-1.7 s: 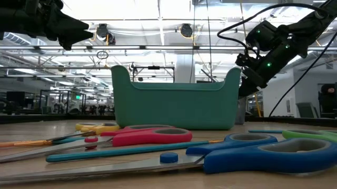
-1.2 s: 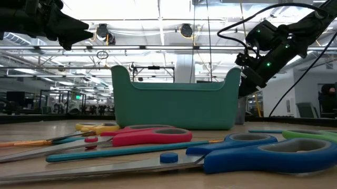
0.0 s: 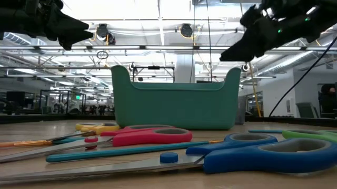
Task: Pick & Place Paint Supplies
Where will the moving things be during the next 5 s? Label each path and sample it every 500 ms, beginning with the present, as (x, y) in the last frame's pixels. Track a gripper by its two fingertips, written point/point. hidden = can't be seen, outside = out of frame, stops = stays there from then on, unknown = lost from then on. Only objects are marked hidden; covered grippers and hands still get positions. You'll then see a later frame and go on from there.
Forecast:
blue paintbrush: (299, 133) (299, 133) (299, 133) (299, 133) (299, 133) (299, 133) (299, 133) (299, 133) (299, 133) (303, 134) (307, 134)
robot's right gripper: (224, 55)/(224, 59) (239, 21)/(231, 31) outside/(232, 8) (298, 54)/(289, 62) outside outside outside outside outside outside outside

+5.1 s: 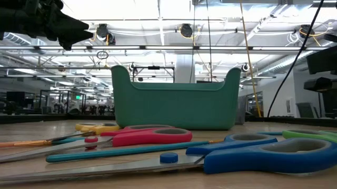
blue paintbrush: (308, 134) (311, 133) (288, 96) (265, 57) (249, 12) (258, 0) hidden hidden (215, 0) (202, 1) (194, 5)
robot's right gripper: outside outside outside (305, 75)/(305, 75) (269, 37)/(269, 37) (256, 0)/(256, 0) outside outside (218, 4)/(218, 4) (210, 16)/(210, 16) (206, 25)/(206, 25)

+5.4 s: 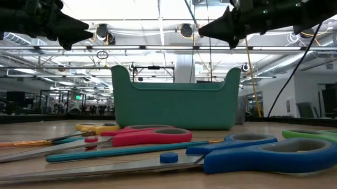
blue paintbrush: (190, 11) (189, 24) (190, 32) (194, 43) (198, 56) (202, 68) (205, 75) (208, 80) (210, 78) (211, 70) hidden
robot's right gripper: (203, 31)/(203, 31) (203, 42)/(203, 42) (204, 49)/(204, 49) (206, 55)/(206, 55) (209, 63)/(209, 63) (216, 74)/(216, 74) (223, 85)/(223, 85) (231, 91)/(231, 91) (234, 78)/(234, 78) (237, 70)/(237, 70) (237, 82)/(237, 82)

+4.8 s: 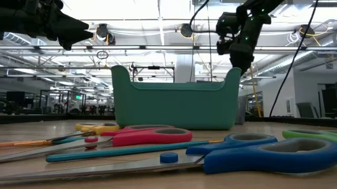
robot's right gripper: (237, 77)/(237, 77) (238, 89)/(238, 89) (239, 96)/(239, 96) (240, 99)/(240, 99) (238, 99)/(238, 99) (236, 98)/(237, 98) (236, 98)/(237, 98) (233, 70)/(234, 71) (233, 59)/(234, 60) (234, 45)/(233, 47) (251, 14)/(247, 18)

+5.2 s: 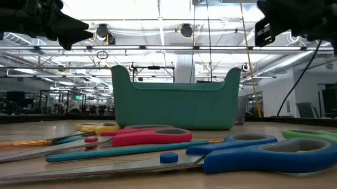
green-handled scissors: (326, 138) (326, 138) (326, 138) (326, 138) (326, 139) (332, 138) (318, 135) (319, 137) (321, 136) (322, 135) (324, 135)
robot's right gripper: (258, 3)/(253, 7) outside outside/(300, 27) (333, 92)/(325, 98) outside/(330, 124) outside/(336, 132) (275, 116)/(273, 115) (277, 118)/(270, 116) (293, 110)/(281, 112) (291, 130)/(286, 128) (280, 127)/(280, 126)

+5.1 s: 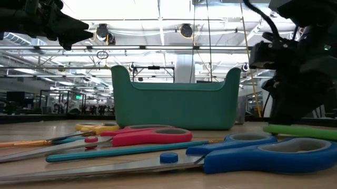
green-handled scissors: (324, 134) (294, 80) (265, 50) (235, 27) (210, 15) (184, 35) (181, 60) (183, 76) (179, 89) (177, 90) hidden
robot's right gripper: (275, 122)/(274, 122) (244, 72)/(243, 72) (220, 42)/(220, 42) (197, 17)/(197, 18) (187, 3)/(187, 3) (173, 7)/(173, 8) (170, 43)/(170, 43) (176, 54)/(176, 54) (171, 75)/(171, 75) (167, 77)/(167, 77) (164, 68)/(164, 67)

